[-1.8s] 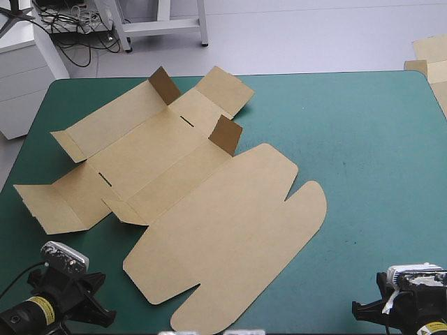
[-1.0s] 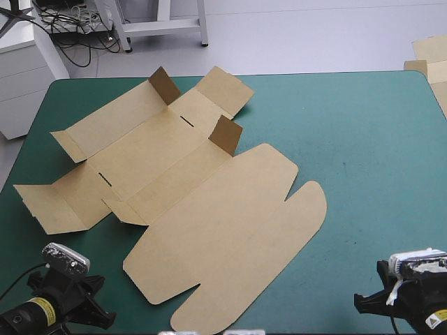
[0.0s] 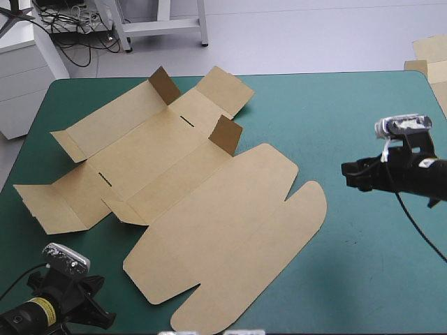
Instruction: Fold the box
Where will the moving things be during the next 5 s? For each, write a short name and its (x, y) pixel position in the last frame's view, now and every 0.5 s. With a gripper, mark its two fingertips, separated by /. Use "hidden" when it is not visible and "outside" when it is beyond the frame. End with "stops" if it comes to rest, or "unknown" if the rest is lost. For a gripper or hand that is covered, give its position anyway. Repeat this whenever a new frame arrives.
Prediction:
brown cardboard box: (187, 194) (187, 194) (187, 194) (187, 194) (187, 194) (187, 194) (187, 194) (188, 193) (191, 187) (198, 172) (203, 172)
left gripper: (99, 280)/(104, 285) (99, 280)/(104, 285) (99, 280)/(104, 285) (99, 280)/(104, 285) (99, 280)/(104, 285) (99, 280)/(104, 285) (99, 280)/(104, 285) (99, 280)/(104, 285) (99, 280)/(104, 285) (99, 280)/(104, 285) (96, 266)/(100, 271)
right gripper: (347, 181)/(343, 167) (308, 146)/(304, 136) (269, 117)/(265, 110) (251, 118)/(246, 111) (238, 128)/(233, 121) (231, 134)/(226, 128) (222, 135)/(224, 131) (221, 132)/(223, 129) (220, 123)/(222, 120) (216, 105)/(219, 101) (217, 107)/(219, 103)

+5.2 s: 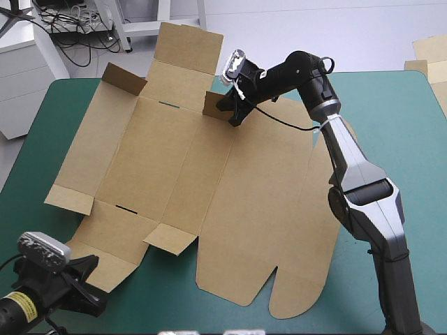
brown cardboard box: (204, 172) (203, 168) (210, 162) (202, 182) (199, 214) (203, 220) (207, 225) stops
left gripper: (94, 257)/(98, 261) (72, 233)/(76, 237) (70, 229)/(74, 233) (66, 226)/(71, 231) (64, 225)/(68, 229) (64, 224)/(68, 228) (63, 224)/(67, 228) (61, 222)/(65, 226) (63, 215)/(67, 219) (85, 190)/(90, 194) (110, 176)/(114, 180)
right gripper: (217, 107)/(219, 103) (213, 101)/(215, 98) (215, 96)/(218, 92) (201, 111)/(203, 107) (197, 136)/(199, 131) (207, 136)/(210, 125) (217, 136)/(221, 119) (275, 111)/(287, 92) (344, 118)/(364, 99) (364, 178)/(382, 157) (370, 218)/(388, 194)

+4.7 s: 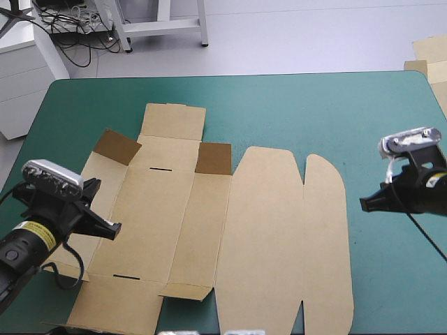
brown cardboard box: (208, 228) (208, 228) (208, 228) (208, 228) (208, 228) (208, 228) (208, 228) (209, 228) (209, 228) (210, 228) (220, 209)
left gripper: (95, 179)/(100, 183) (118, 175)/(122, 179) (141, 170)/(144, 174) (133, 168)/(135, 173) (76, 171)/(77, 176) (56, 178)/(55, 184) (62, 188)/(61, 196) (70, 202)/(69, 209) (79, 218)/(77, 223) (88, 233)/(86, 237) (101, 217)/(98, 222)
right gripper: (367, 202)/(386, 181) (371, 228)/(389, 202) (375, 253)/(393, 223) (377, 268)/(395, 236) (375, 267)/(393, 235) stops

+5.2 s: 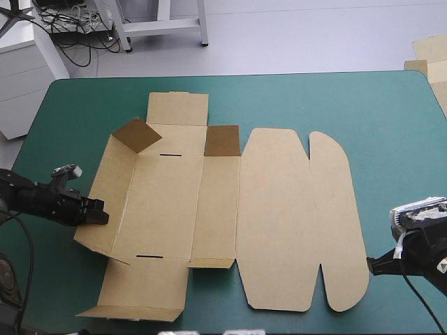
brown cardboard box: (227, 205) (242, 207) (255, 211) (261, 216) (263, 217) (257, 228) (253, 234) stops
left gripper: (108, 217)/(106, 221) (133, 178)/(130, 178) (160, 151)/(156, 148) (189, 137)/(186, 133) (214, 129)/(213, 124) (217, 145)/(216, 140) (211, 154)/(211, 150) (208, 158)/(208, 154) stops
right gripper: (376, 263)/(394, 231) (382, 261)/(405, 232) (386, 255)/(412, 222) (385, 247)/(412, 205) (384, 246)/(411, 203) (384, 246)/(411, 203) (385, 242)/(412, 198) (385, 213)/(405, 174) (381, 151)/(384, 123) (363, 128)/(365, 105) (348, 112)/(348, 92)

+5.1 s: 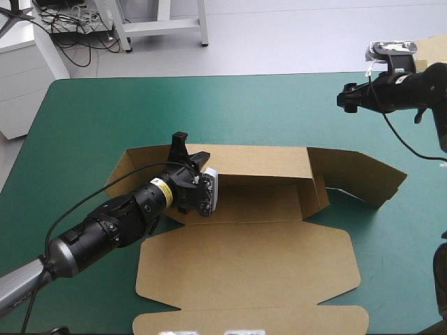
brown cardboard box: (251, 235) (255, 237) (252, 235) (248, 235) (241, 236) (236, 236) (232, 237) (230, 237) (230, 237) (234, 235) (243, 230)
left gripper: (208, 158)/(208, 154) (216, 159)/(216, 155) (212, 152)/(212, 148) (211, 152)/(211, 148) (210, 152)/(210, 148) (209, 152)/(209, 148) (208, 151)/(208, 147) (207, 152)/(207, 148) (209, 154)/(209, 150) (213, 157)/(213, 147) (223, 163)/(222, 140)
right gripper: (345, 109)/(344, 89) (332, 131)/(335, 113) (331, 133)/(335, 115) (335, 151)/(337, 134) (337, 169)/(337, 154) (330, 189)/(329, 177) (312, 211)/(308, 204) (287, 210)/(282, 203) (291, 197)/(301, 194) (296, 189)/(306, 186) (297, 180)/(306, 177)

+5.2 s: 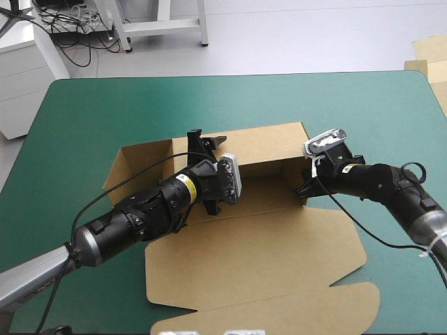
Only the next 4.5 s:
brown cardboard box: (245, 229) (264, 227) (265, 227) (265, 227) (265, 227) (263, 228) (261, 228) (260, 224) (259, 220) (258, 218)
left gripper: (226, 165)/(225, 138) (240, 185)/(236, 141) (232, 202)/(227, 152) (201, 168)/(181, 127) (123, 141)/(110, 118) (108, 146)/(97, 127) (100, 152)/(89, 136) stops
right gripper: (297, 177)/(306, 174) (305, 168)/(311, 165) (305, 167)/(312, 164) (305, 167)/(312, 164) (305, 167)/(312, 164) (302, 161)/(308, 158) (298, 154)/(305, 152) (292, 146)/(299, 143) (285, 139)/(293, 135) (280, 146)/(292, 139)

